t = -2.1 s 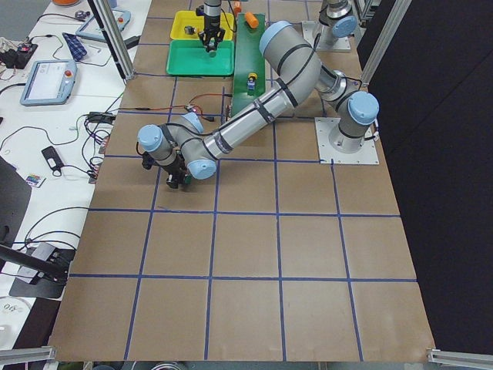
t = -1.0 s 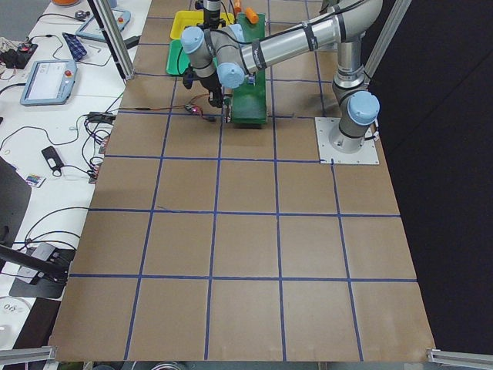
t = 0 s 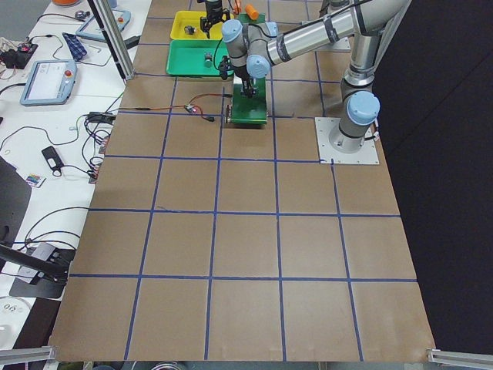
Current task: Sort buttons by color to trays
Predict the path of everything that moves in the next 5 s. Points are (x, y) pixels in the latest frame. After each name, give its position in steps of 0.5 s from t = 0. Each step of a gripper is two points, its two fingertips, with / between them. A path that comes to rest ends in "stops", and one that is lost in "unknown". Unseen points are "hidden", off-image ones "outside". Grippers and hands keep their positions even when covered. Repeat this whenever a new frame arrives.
green push button: (250, 92) (250, 91) (250, 88) (250, 86) (250, 83) (250, 80) (250, 77) (250, 75) (250, 73) (250, 70) (250, 68)
yellow push button: hidden hidden hidden hidden (252, 61) (252, 59) (252, 57) (252, 54) (252, 52) (252, 50) (251, 48)
robot's left gripper: (251, 98)/(251, 91) (242, 92)/(241, 78) (232, 72)/(233, 57) (235, 66)/(236, 50) (226, 71)/(225, 55) (230, 70)/(229, 53) (231, 71)/(230, 55) (237, 72)/(236, 55) (234, 72)/(233, 55) (234, 66)/(233, 50) (235, 67)/(234, 52)
robot's right gripper: (210, 39)/(225, 34) (218, 32)/(234, 25) (220, 31)/(236, 24) (221, 33)/(238, 27) (230, 31)/(247, 26) (236, 39)/(253, 35) (245, 45)/(261, 39) (248, 50)/(264, 44) (245, 54)/(261, 49) (250, 57)/(265, 52) (251, 56)/(257, 54)

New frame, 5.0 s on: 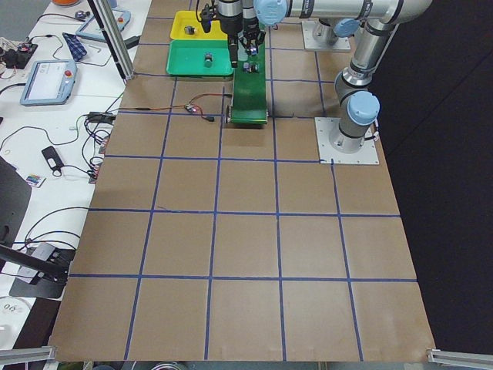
green push button: (250, 68) (250, 66) (250, 63) (250, 61) (250, 58) (250, 56) (251, 54) (251, 52) (251, 50) stops
yellow push button: (252, 49) (244, 41) hidden hidden (205, 30) stops
robot's right gripper: (252, 56)/(257, 54) (242, 50)/(248, 48) (220, 33)/(226, 32) (206, 27)/(210, 26) (204, 26)/(211, 23) (201, 18)/(214, 14) (217, 17)/(227, 10) (232, 38)/(237, 27) (236, 47)/(241, 36) (244, 51)/(249, 40) (247, 53)/(251, 43)

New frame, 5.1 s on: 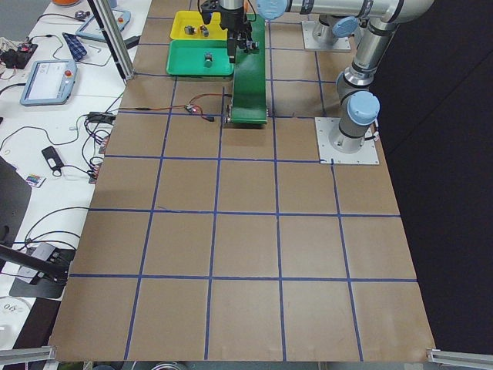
green push button: (251, 46) (248, 44) (237, 45) (226, 47) (214, 48) (211, 53) stops
robot's right gripper: (248, 53)/(251, 46) (241, 47)/(244, 42) (223, 38)/(226, 33) (215, 36)/(218, 32) (216, 36)/(221, 26) (226, 31)/(230, 19) (243, 17)/(244, 6) (245, 1)/outside outside outside outside

